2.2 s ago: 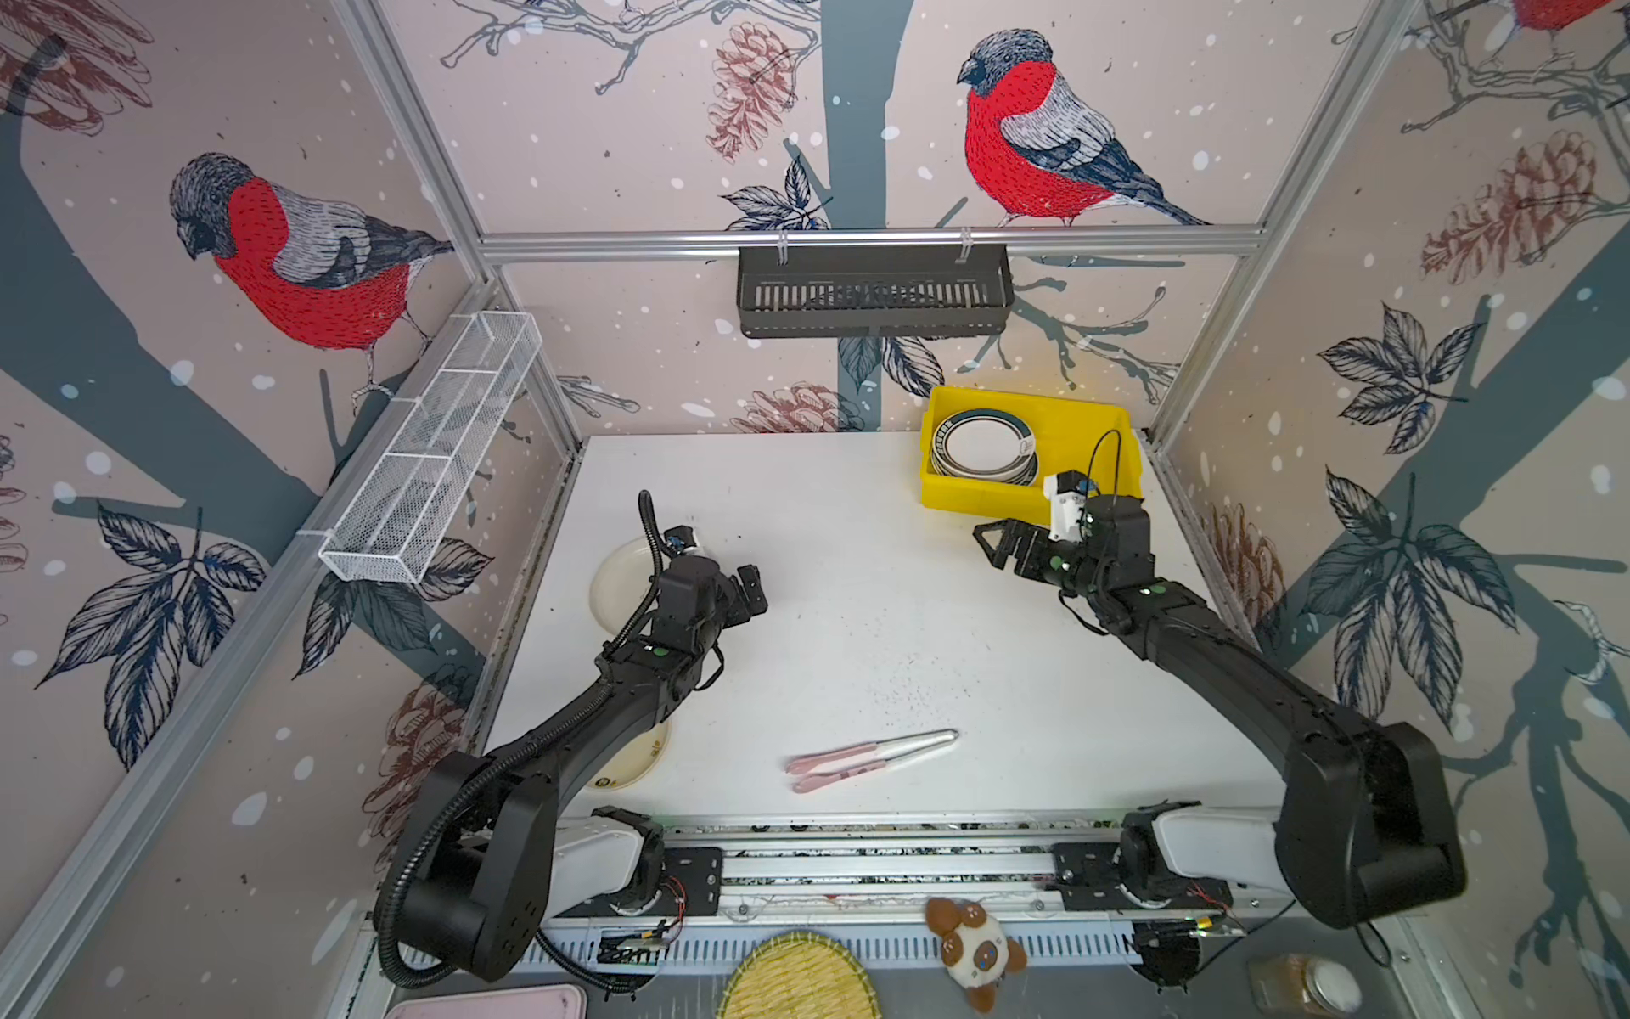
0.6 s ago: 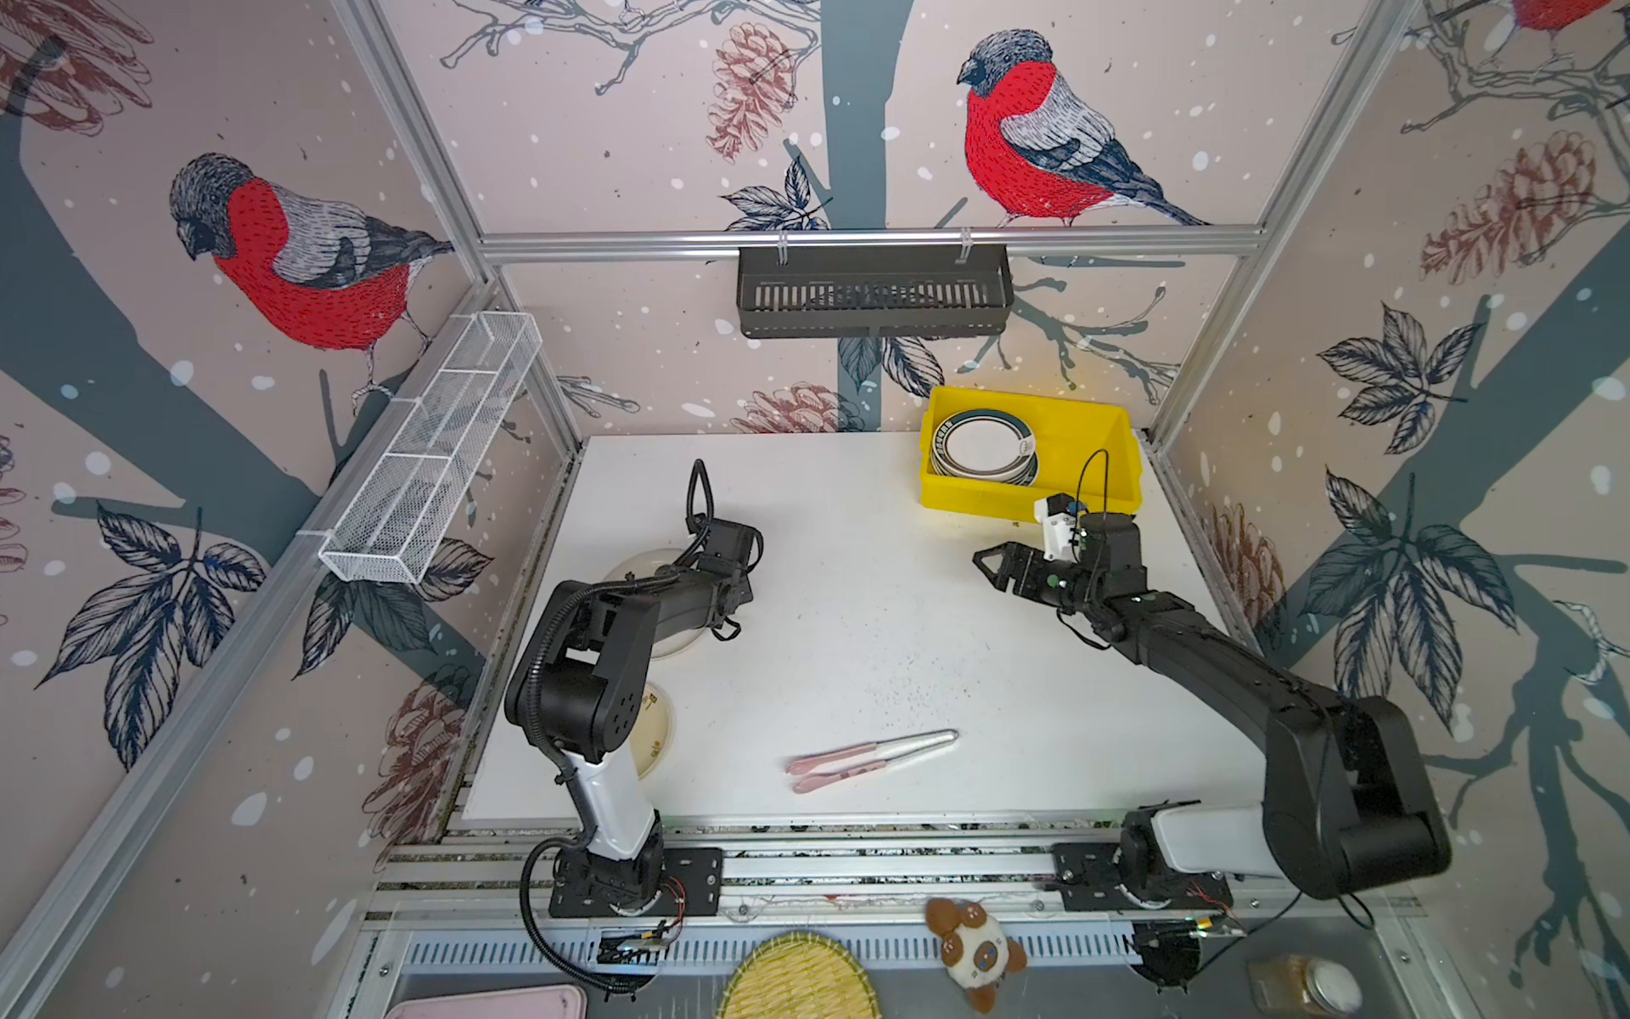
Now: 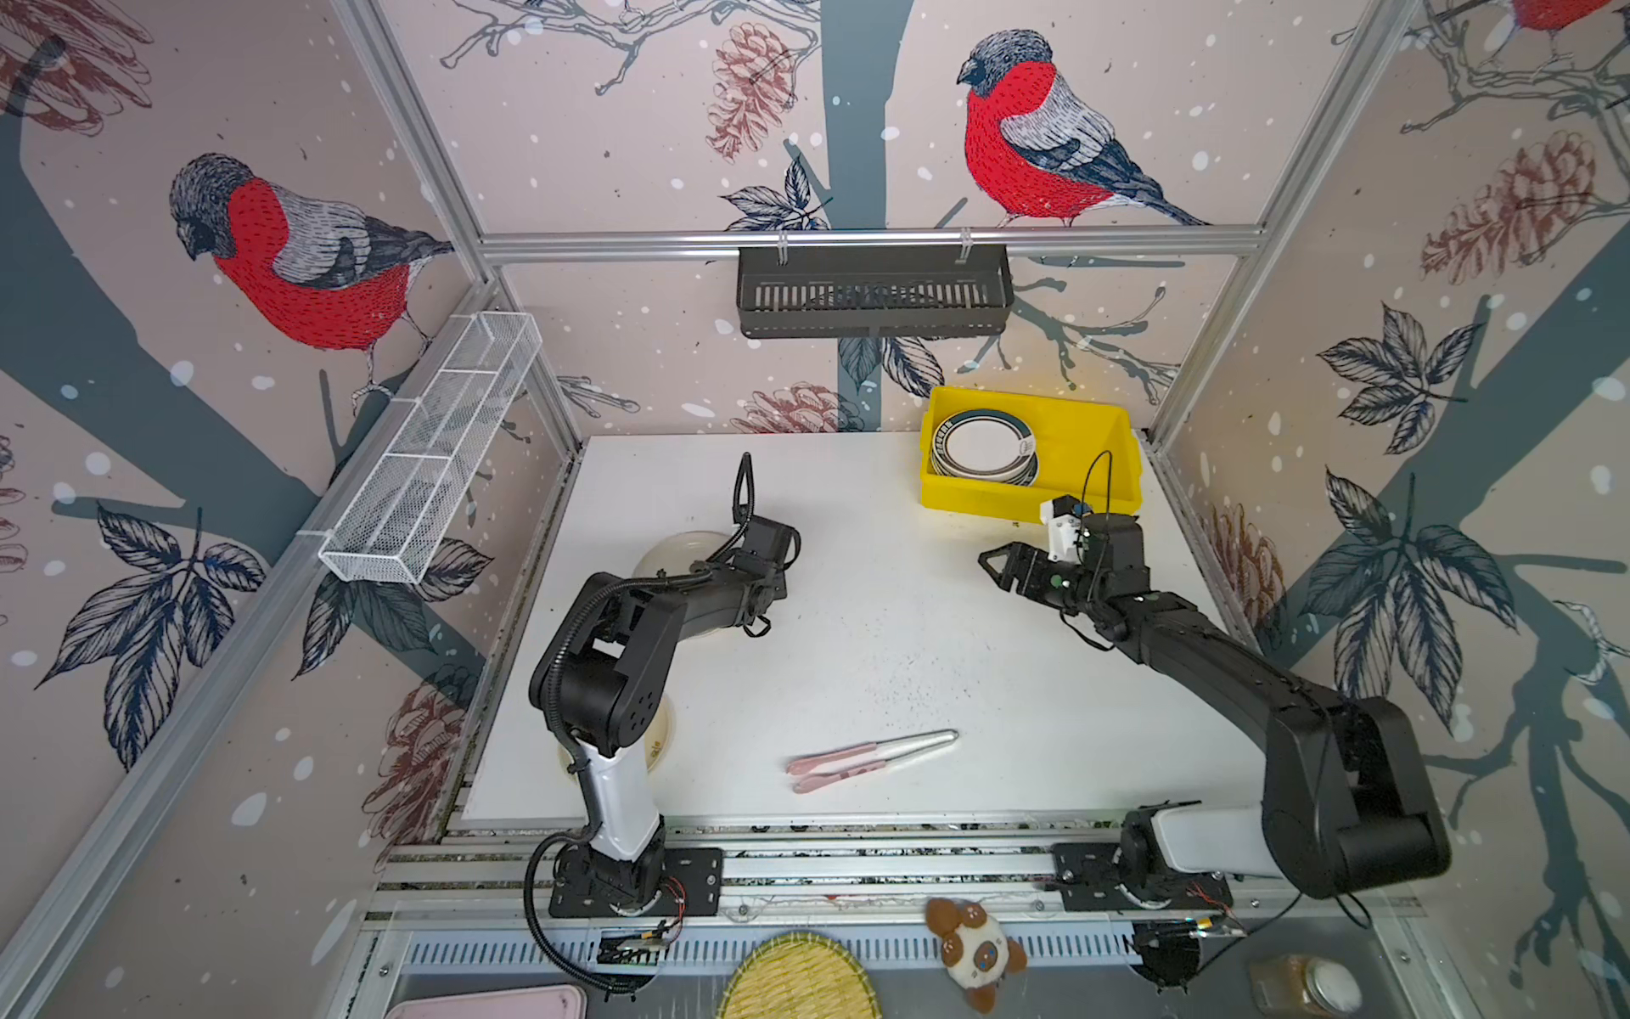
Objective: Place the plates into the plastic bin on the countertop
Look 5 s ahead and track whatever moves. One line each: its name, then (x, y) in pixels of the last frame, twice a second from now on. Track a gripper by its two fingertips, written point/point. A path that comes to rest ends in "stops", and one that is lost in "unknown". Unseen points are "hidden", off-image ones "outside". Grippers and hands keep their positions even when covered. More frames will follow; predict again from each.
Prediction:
large cream plate: (688, 583) (789, 581) (845, 557) (881, 545) (915, 539) (941, 537) (950, 531) (954, 525) (974, 509) (999, 467) (1003, 428)
robot's left gripper: (750, 576)/(754, 575) (847, 587)/(851, 587) (908, 582)/(911, 584) (929, 578)/(932, 581) (960, 585)/(962, 588) (990, 585)/(992, 588) (997, 588)/(1000, 591) (970, 555)/(1011, 606) (941, 544)/(991, 594) (891, 519)/(949, 560) (856, 531)/(916, 568)
robot's right gripper: (981, 556)/(1012, 568) (1004, 557)/(1035, 572) (1013, 556)/(1042, 574) (1007, 540)/(1033, 559) (997, 535)/(1015, 551) (990, 540)/(1003, 551) (999, 547)/(999, 547) (1002, 547)/(1004, 548) (1019, 529)/(1021, 530) (1044, 472)/(1045, 473) (1046, 439)/(1048, 441)

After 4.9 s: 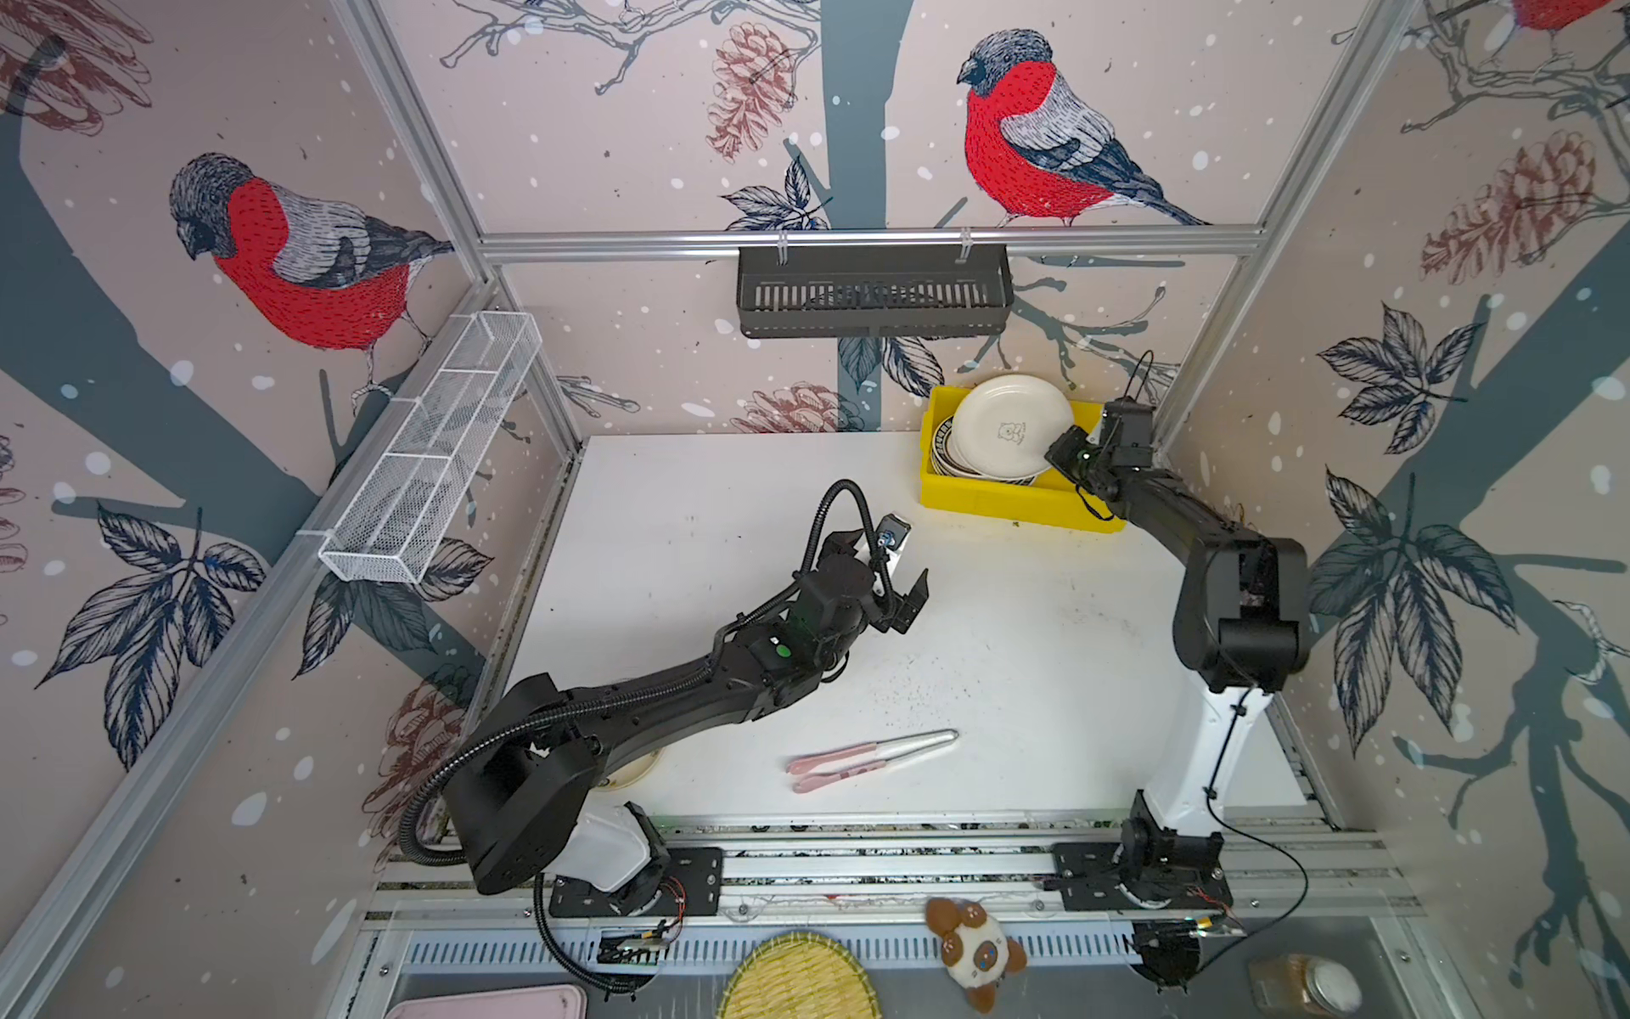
small patterned beige plate: (619, 734) (619, 734) (619, 734) (619, 734) (619, 734) (628, 732) (656, 721) (701, 696) (762, 654) (800, 622) (800, 622)
robot's left gripper: (863, 532)/(922, 571) (842, 529)/(903, 563) (820, 526)/(884, 550) (704, 611)/(768, 592) (652, 694)/(702, 647) (661, 714)/(705, 664) (689, 700)/(728, 653) (732, 668)/(776, 632) (801, 621)/(846, 597) (843, 589)/(887, 572) (785, 586)/(836, 573)
robot's right gripper: (1054, 442)/(1056, 444) (1022, 430)/(1040, 443) (1007, 425)/(1058, 445) (1016, 477)/(1072, 495) (1027, 495)/(1084, 513) (1040, 498)/(1096, 518) (1038, 506)/(1094, 528) (1037, 506)/(1091, 529) (1038, 507)/(1093, 530) (1015, 507)/(1064, 529) (952, 521)/(1001, 539)

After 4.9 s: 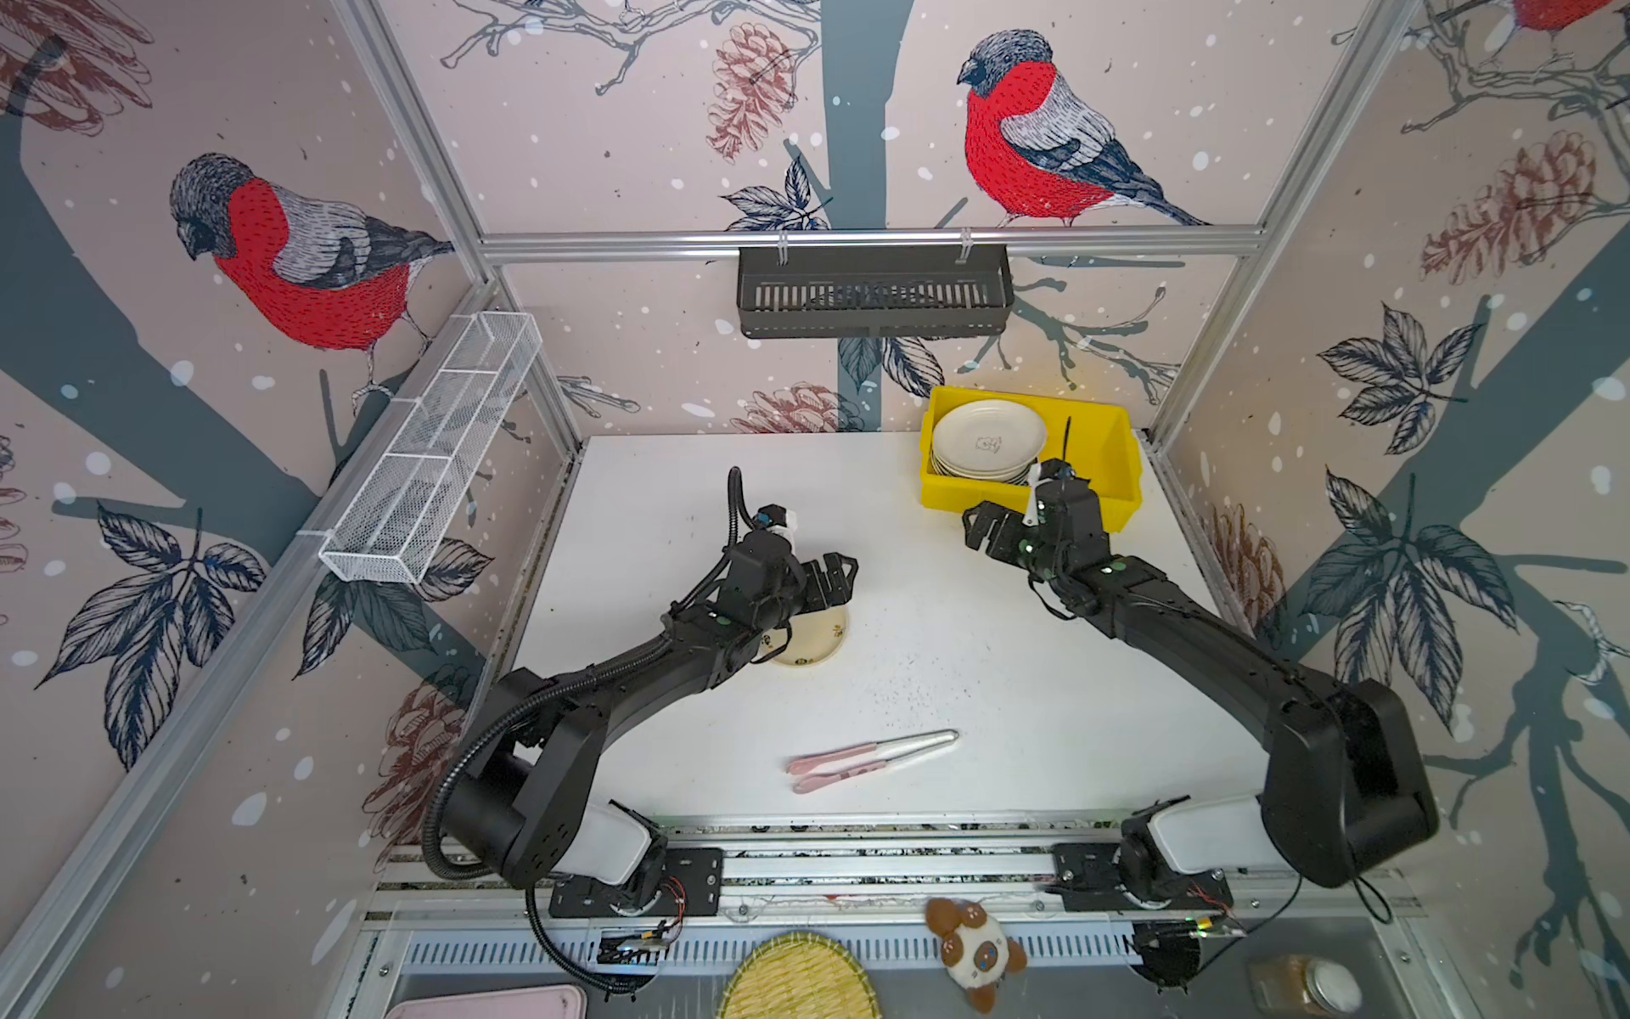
small patterned beige plate: (800, 622) (800, 622) (800, 622) (800, 622) (800, 622) (812, 610) (833, 576) (874, 559) (894, 555) (937, 540) (1014, 499)
robot's left gripper: (804, 575)/(854, 564) (738, 613)/(788, 594) (723, 643)/(756, 627) (739, 637)/(757, 623) (758, 638)/(766, 631) (769, 625)/(771, 623) (792, 583)/(794, 582) (842, 566)/(844, 564) (853, 564)/(857, 562) (826, 563)/(854, 547) (785, 560)/(819, 548)
robot's right gripper: (966, 513)/(1015, 532) (894, 558)/(942, 569) (892, 543)/(941, 551) (897, 542)/(947, 550) (904, 544)/(954, 552) (909, 548)/(959, 557) (908, 553)/(953, 563) (905, 550)/(931, 555) (923, 546)/(924, 546) (965, 530)/(967, 530) (1040, 495)/(1043, 497)

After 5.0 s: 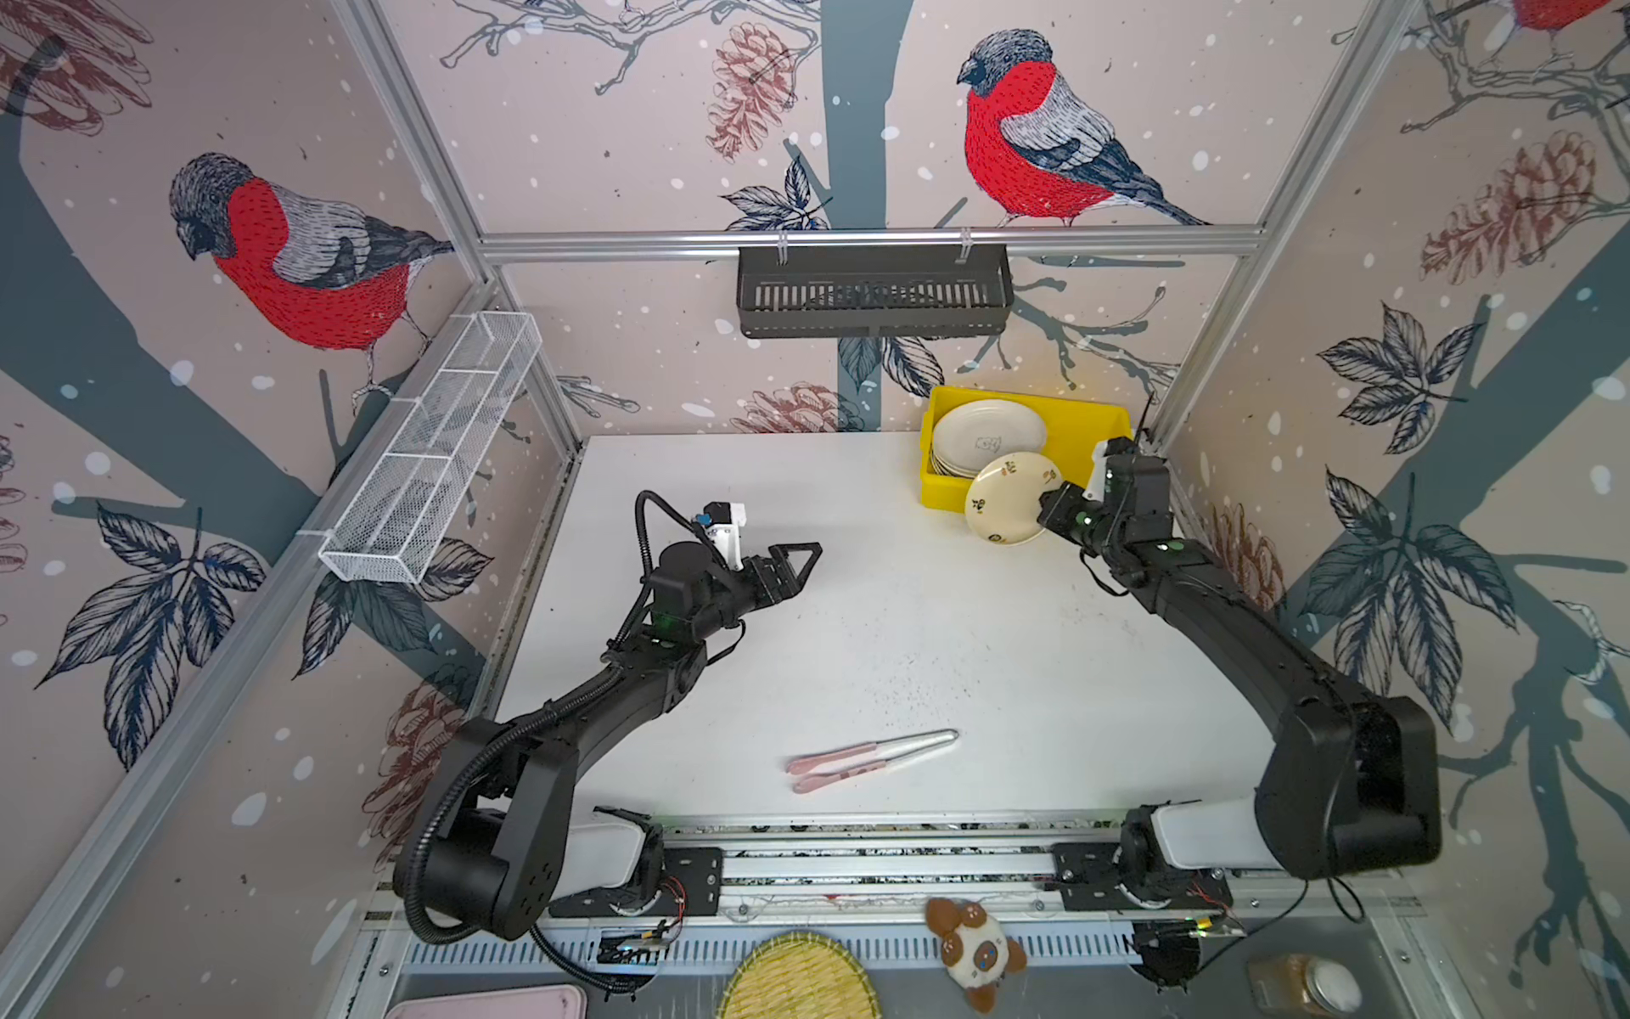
small patterned beige plate: (1014, 499) (1023, 455) (1010, 440) (988, 434) stops
robot's left gripper: (785, 560)/(819, 548) (714, 566)/(766, 557) (703, 577)/(758, 566) (702, 581)/(757, 569) (644, 584)/(706, 564) (620, 569)/(685, 556) (625, 576)/(687, 567) stops
robot's right gripper: (1040, 495)/(1043, 497) (1057, 447)/(1060, 449) (1029, 431)/(1032, 434) (994, 397)/(1034, 421) (1045, 477)/(1096, 505) (1095, 511)/(1148, 544) (1135, 533)/(1182, 576) (1157, 546)/(1209, 590) (1149, 560)/(1206, 599) (1136, 556)/(1193, 592) (1099, 569)/(1160, 590)

